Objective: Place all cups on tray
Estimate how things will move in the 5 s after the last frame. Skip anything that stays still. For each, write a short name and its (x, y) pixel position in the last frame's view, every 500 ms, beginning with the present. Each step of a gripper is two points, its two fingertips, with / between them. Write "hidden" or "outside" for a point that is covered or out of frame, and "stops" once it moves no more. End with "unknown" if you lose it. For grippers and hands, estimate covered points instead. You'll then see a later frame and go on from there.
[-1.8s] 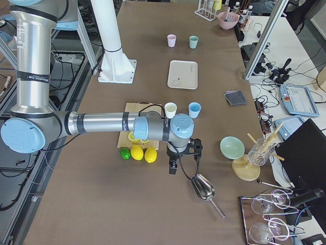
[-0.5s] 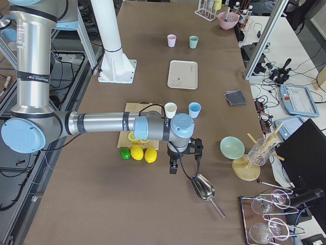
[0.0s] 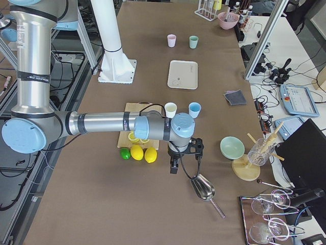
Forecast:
white cup: (171, 110) (171, 110) (171, 110) (171, 110) (171, 110) (171, 110) (171, 110) (171, 110) (171, 110) (175, 102) (179, 89)
robot's left gripper: outside outside outside outside outside outside (186, 6)/(186, 10) (184, 10)/(183, 14) (184, 12)/(183, 15) (184, 12)/(184, 15) (184, 14)/(183, 18)
robot's right gripper: (174, 152)/(173, 170) (174, 152)/(173, 169) (179, 145)/(179, 163) (185, 124)/(185, 139) (177, 109)/(178, 122) (172, 105)/(173, 117) (171, 105)/(172, 117) (169, 108)/(169, 119) (169, 110)/(170, 115) (174, 105)/(174, 106) (179, 89)/(179, 90)

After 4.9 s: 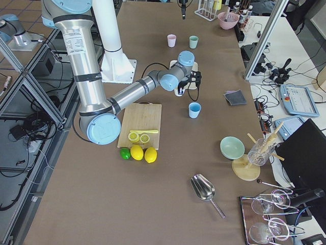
white cup: (179, 89) (179, 84) (179, 78) (178, 76) (177, 77) (176, 78) (175, 79) (175, 80) (175, 80) (175, 80) hidden
pink cup: (172, 40) (172, 40) (172, 40) (172, 40) (172, 40) (172, 40) (172, 40) (174, 40) (176, 47) (178, 54) (177, 60)
robot's left gripper: (184, 14)/(183, 17) (179, 22)/(179, 25) (176, 29)/(175, 34) (174, 33)/(173, 36) (174, 34)/(173, 37) (174, 34)/(173, 37) (173, 36)/(173, 36) (174, 36)/(174, 36) (179, 39)/(179, 39) (180, 50)/(180, 50) (176, 56)/(176, 56)
robot's right gripper: (179, 92)/(179, 92) (178, 80)/(178, 81) (179, 78)/(179, 78) (177, 77)/(177, 78) (175, 79)/(175, 80) (175, 79)/(175, 79) (175, 79)/(175, 80) (176, 71)/(176, 80) (180, 71)/(179, 81) (185, 79)/(184, 90) (188, 90)/(189, 101)

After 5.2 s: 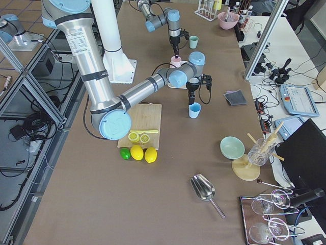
blue cup: (195, 110) (195, 110) (195, 110) (195, 109) (196, 108) (198, 101) (201, 88) (198, 82) (195, 76) (194, 77) (192, 78)
robot's left gripper: (176, 56)/(176, 57) (177, 53)/(178, 57) (178, 49)/(180, 54) (180, 47)/(182, 52) (184, 40)/(186, 45) (191, 29)/(192, 33) (194, 23)/(193, 29) (196, 28)/(195, 33) (196, 31)/(195, 36) (193, 36)/(192, 40) (193, 39)/(192, 40)
robot's right gripper: (189, 93)/(190, 104) (195, 102)/(196, 113) (195, 107)/(196, 118) (192, 111)/(194, 121) (195, 113)/(195, 114) (199, 105)/(199, 105) (201, 90)/(201, 91) (197, 79)/(197, 79) (195, 78)/(195, 79) (193, 79)/(193, 80) (191, 80)/(191, 81)

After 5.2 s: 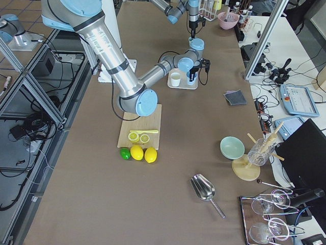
green cup: (193, 42) (196, 37) (194, 43) (193, 50) (191, 55) (190, 61) (190, 63) stops
robot's left gripper: (193, 39)/(193, 39) (196, 34)/(196, 34) (196, 37)/(196, 38) (192, 48)/(192, 48) (189, 56)/(189, 56) (188, 59)/(188, 60) (191, 53)/(192, 57) (193, 32)/(194, 37) (199, 10)/(200, 14) outside outside
robot's right gripper: (191, 81)/(191, 81) (190, 81)/(190, 82) (191, 79)/(191, 82) (198, 71)/(198, 81) (204, 76)/(204, 87) (206, 85)/(206, 96) (208, 91)/(208, 103) (205, 98)/(205, 111) (198, 121)/(199, 136) (200, 133)/(200, 149) (199, 137)/(199, 154)

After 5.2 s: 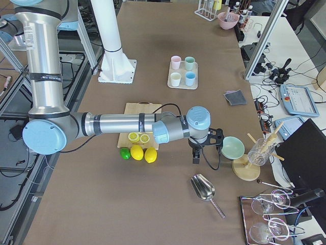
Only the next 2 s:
robot's right gripper: (197, 142)/(196, 160) (189, 144)/(187, 162) (182, 147)/(180, 165) stops

